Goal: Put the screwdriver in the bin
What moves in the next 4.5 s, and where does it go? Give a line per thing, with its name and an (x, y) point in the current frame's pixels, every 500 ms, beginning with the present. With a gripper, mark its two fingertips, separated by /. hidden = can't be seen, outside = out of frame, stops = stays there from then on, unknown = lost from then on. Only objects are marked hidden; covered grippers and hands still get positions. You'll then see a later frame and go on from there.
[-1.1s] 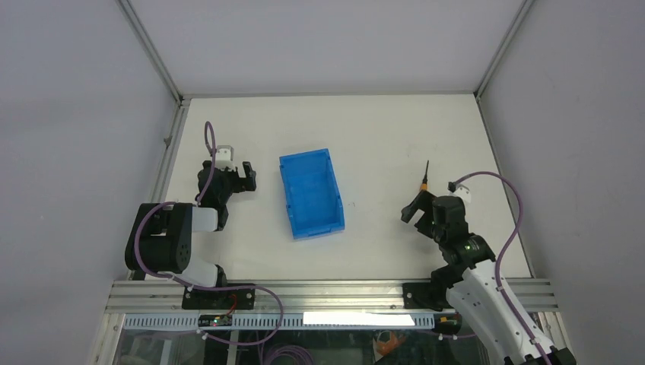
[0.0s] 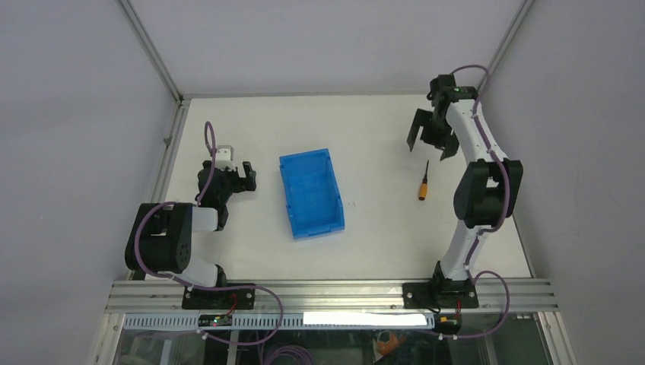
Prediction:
orange-handled screwdriver: (424, 181) (425, 179) (430, 162) (406, 158) (331, 176) (313, 198) (321, 199) stops
robot's right gripper: (414, 150)/(442, 158) (419, 186)/(427, 188) (428, 172)/(430, 172) (411, 161)/(415, 161) (318, 173)/(322, 172) (315, 204)/(318, 203) (312, 204)/(322, 200) (312, 172)/(342, 163) (397, 178)/(428, 182) unknown

